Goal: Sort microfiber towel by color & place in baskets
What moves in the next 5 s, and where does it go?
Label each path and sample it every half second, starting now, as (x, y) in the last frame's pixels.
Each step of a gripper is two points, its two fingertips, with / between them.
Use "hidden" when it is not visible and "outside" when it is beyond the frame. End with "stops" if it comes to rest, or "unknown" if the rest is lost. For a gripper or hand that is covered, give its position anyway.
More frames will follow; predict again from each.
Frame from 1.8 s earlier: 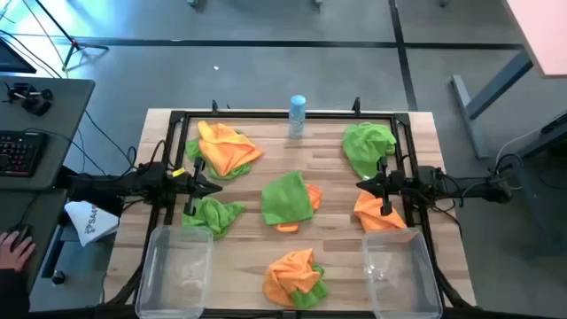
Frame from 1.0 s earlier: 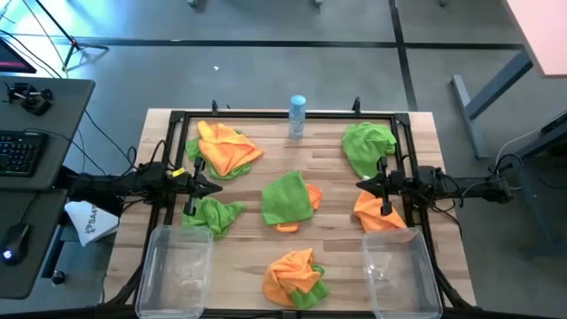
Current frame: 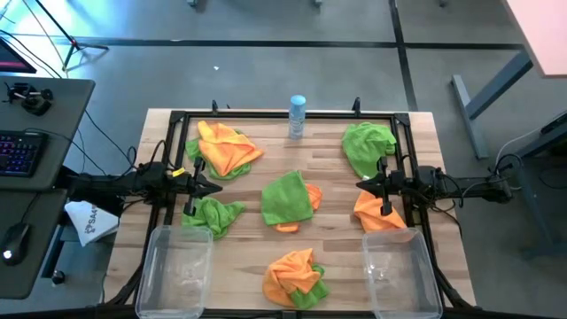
robot's left gripper: (222, 190)/(222, 190) (222, 190)/(222, 190) (222, 189)/(222, 189) (220, 187)/(220, 187) (215, 152)/(215, 152) (227, 130)/(229, 133) (223, 134)/(230, 138) (224, 148)/(231, 152) (225, 150)/(232, 154) (230, 153)/(236, 156) (222, 149)/(228, 152)

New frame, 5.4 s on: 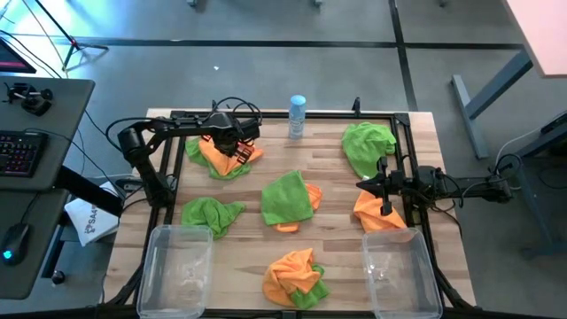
orange microfiber towel: (229, 150) (236, 148) (215, 162) (215, 182) (218, 191) (210, 220) (195, 257) (182, 286) (182, 267) stops
robot's left gripper: (226, 150)/(227, 150) (222, 144)/(222, 144) (206, 139)/(206, 139) (199, 162)/(199, 162) (199, 186)/(199, 186) (184, 219)/(184, 219) (154, 272)/(154, 272) (166, 283)/(166, 283) (167, 274)/(167, 274) (180, 269)/(180, 269) (185, 263)/(185, 264)

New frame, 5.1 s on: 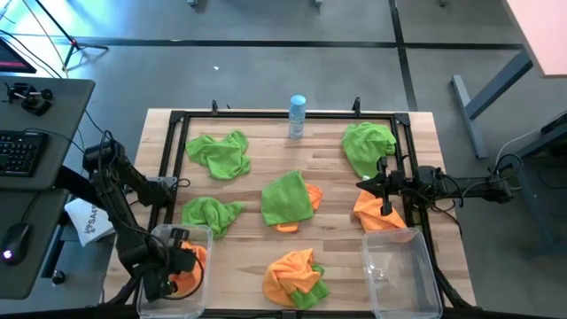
robot's left gripper: (187, 262)/(187, 263) (180, 266)/(178, 272) (171, 255)/(168, 261) (185, 236)/(183, 242) (208, 207)/(207, 213) (223, 176)/(225, 181) (227, 160)/(230, 165) (235, 152)/(237, 157) (234, 148)/(236, 153) (226, 146)/(227, 150) (229, 141)/(230, 146)
robot's right gripper: (357, 185)/(357, 185) (357, 185)/(357, 185) (357, 185)/(357, 185) (357, 185)/(357, 185) (357, 185)/(357, 185) (357, 185)/(357, 185) (357, 184)/(357, 184) (362, 163)/(362, 163) (357, 143)/(357, 143) (371, 159)/(371, 159) (364, 168)/(370, 169)

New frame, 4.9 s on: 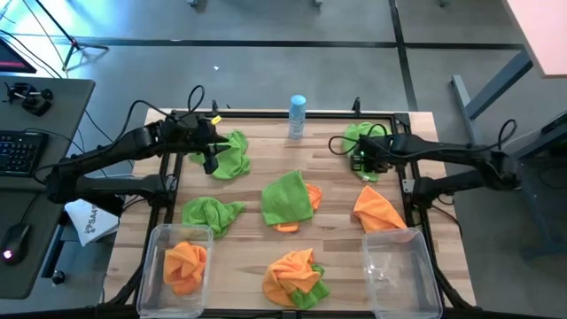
green microfiber towel: (368, 148) (368, 148) (368, 147) (368, 145) (367, 145) (362, 147) (357, 150) (363, 178) (379, 223) (394, 267) (415, 289)
robot's right gripper: (366, 168)/(369, 168) (360, 171)/(370, 173) (357, 175)/(367, 176) (357, 176)/(358, 176) (364, 152)/(364, 152) (373, 123)/(373, 123) (380, 118)/(380, 118) (387, 151)/(387, 151) (384, 212)/(384, 212) (446, 276)/(446, 276) (540, 299)/(540, 299)

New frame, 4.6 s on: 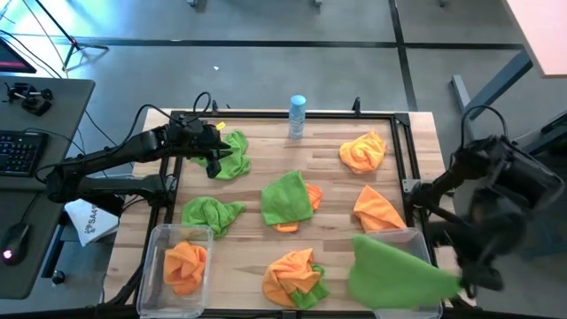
green microfiber towel: (397, 276) (420, 292) (419, 294) (411, 292) (410, 292) (410, 290) (409, 290) (409, 290) (408, 290) (405, 289) (397, 283)
robot's right gripper: (472, 287)/(472, 287) (539, 299)/(539, 299) (426, 265)/(426, 265) (398, 271)/(398, 271) (399, 274)/(399, 274) (408, 274)/(407, 266) (425, 284)/(424, 276) (423, 275)/(422, 267) (429, 280)/(427, 272) (402, 261)/(402, 260) (399, 246)/(399, 246)

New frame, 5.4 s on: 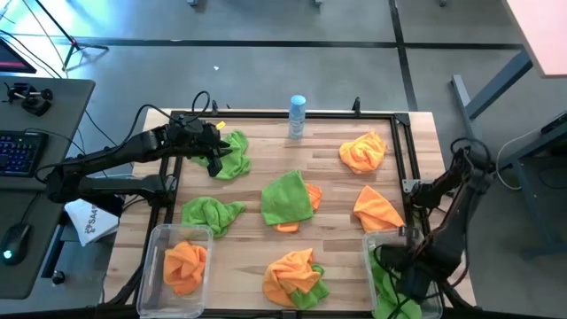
robot's right gripper: (396, 263)/(396, 263) (392, 272)/(392, 272) (400, 275)/(401, 271) (410, 305)/(412, 297) (406, 306)/(410, 299) (404, 308)/(409, 302) (406, 312)/(411, 306) (407, 311)/(407, 310) (400, 291)/(400, 291) (402, 300)/(408, 297) (401, 313)/(414, 305)

